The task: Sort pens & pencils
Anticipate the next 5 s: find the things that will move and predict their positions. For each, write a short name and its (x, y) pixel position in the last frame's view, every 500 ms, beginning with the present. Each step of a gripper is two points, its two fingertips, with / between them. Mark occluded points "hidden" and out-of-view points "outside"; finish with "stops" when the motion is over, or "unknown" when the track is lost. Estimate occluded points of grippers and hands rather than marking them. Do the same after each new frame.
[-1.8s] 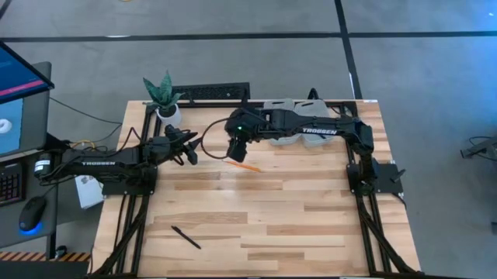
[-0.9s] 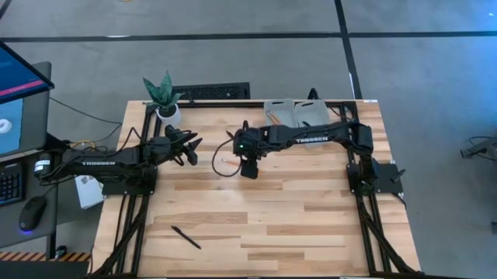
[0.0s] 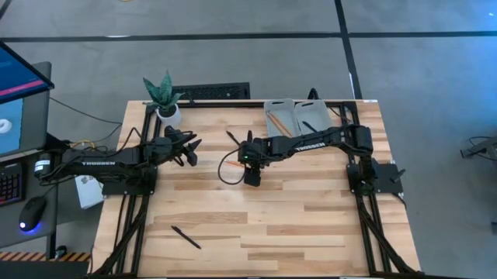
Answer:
orange pencil: (241, 166) (241, 166) (241, 166) (242, 168) (242, 168) (241, 168) (241, 168) (241, 168) (243, 158) (249, 132) (258, 124)
robot's right gripper: (246, 172)/(249, 162) (247, 176)/(249, 166) (248, 175)/(249, 169) (248, 173)/(249, 170) (248, 173)/(249, 171) (246, 172)/(246, 170) (245, 172)/(246, 170) (247, 171)/(247, 169) (248, 163)/(249, 161) (251, 135)/(252, 133) (262, 117)/(264, 115)

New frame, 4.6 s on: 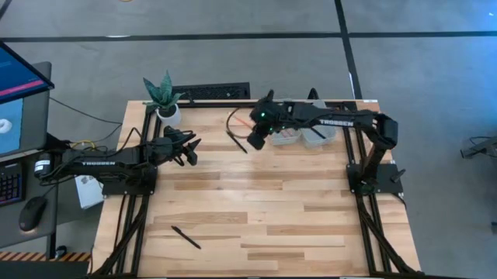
orange pencil: (250, 126) (261, 123) (271, 120) (279, 118) (279, 120) (280, 121) (280, 123) stops
robot's right gripper: (252, 130)/(254, 128) (266, 115)/(268, 113) (279, 118)/(281, 117) (282, 122)/(284, 121) (282, 124)/(284, 123) (284, 127)/(286, 126) (284, 127)/(285, 126) (283, 127)/(286, 126) (283, 128)/(286, 126) (283, 128)/(286, 126) (282, 122)/(285, 120)

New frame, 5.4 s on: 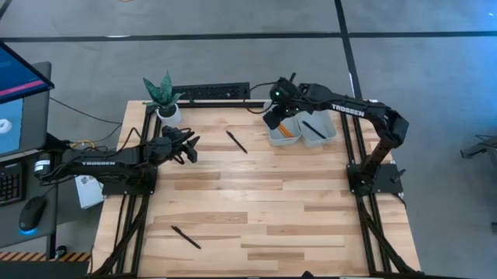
robot's left gripper: (195, 132)/(200, 136) (195, 133)/(200, 136) (194, 131)/(198, 134) (192, 130)/(198, 134) (193, 133)/(201, 135) (199, 128)/(204, 128) (194, 126)/(201, 126) (205, 127)/(213, 127) (222, 129)/(232, 127) (225, 127)/(236, 124) (223, 126)/(234, 122)
robot's right gripper: (274, 114)/(277, 112) (269, 119)/(271, 116) (268, 128)/(270, 125) (284, 116)/(287, 112) (306, 111)/(309, 108) (310, 117)/(313, 114) (304, 117)/(307, 115) stops

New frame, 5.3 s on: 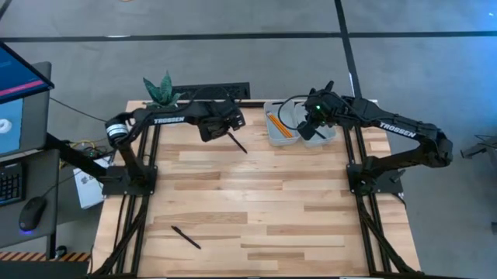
robot's left gripper: (225, 133)/(236, 129) (227, 136)/(237, 131) (228, 140)/(238, 135) (227, 138)/(236, 132) (226, 137)/(236, 131) (227, 141)/(237, 135) (228, 138)/(238, 134) (223, 141)/(233, 138) (231, 141)/(241, 137) stops

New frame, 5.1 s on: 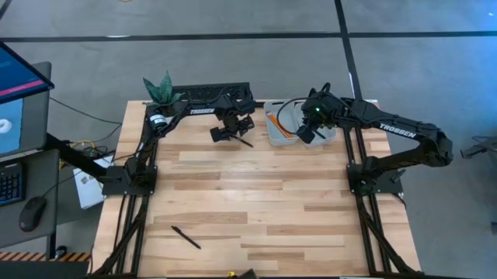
black pen: (240, 139) (240, 139) (239, 140) (237, 141) (236, 142) (236, 142) (236, 142) (238, 138) (242, 122) (249, 97) (256, 83)
robot's left gripper: (231, 141)/(240, 137) (230, 140)/(240, 137) (232, 141)/(237, 139) (234, 140)/(236, 139) (234, 138)/(235, 138) (234, 138)/(235, 138) (233, 138)/(235, 137) (236, 135)/(238, 134) (243, 122)/(244, 122) (249, 95)/(250, 95) (252, 74)/(254, 74)

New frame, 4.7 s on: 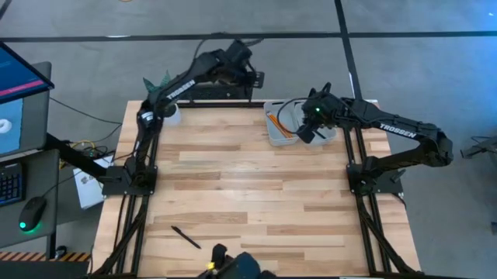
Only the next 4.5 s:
black pen: (252, 86) (258, 81) (267, 85) (274, 90) (278, 91) (282, 91) (280, 91) (278, 94) (280, 98) (280, 99)
robot's left gripper: (252, 84)/(253, 84) (258, 74)/(259, 75) (269, 83)/(270, 84) (274, 90)/(275, 92) (280, 92)/(280, 93) (284, 91)/(284, 92) (283, 92)/(283, 93) (279, 89)/(279, 90) (282, 97)/(282, 98) (283, 98)/(283, 99)
robot's right gripper: (303, 120)/(305, 116) (287, 116)/(289, 113) (279, 113)/(281, 109) (276, 117)/(280, 108) (272, 112)/(275, 102) (272, 107)/(275, 99) stops

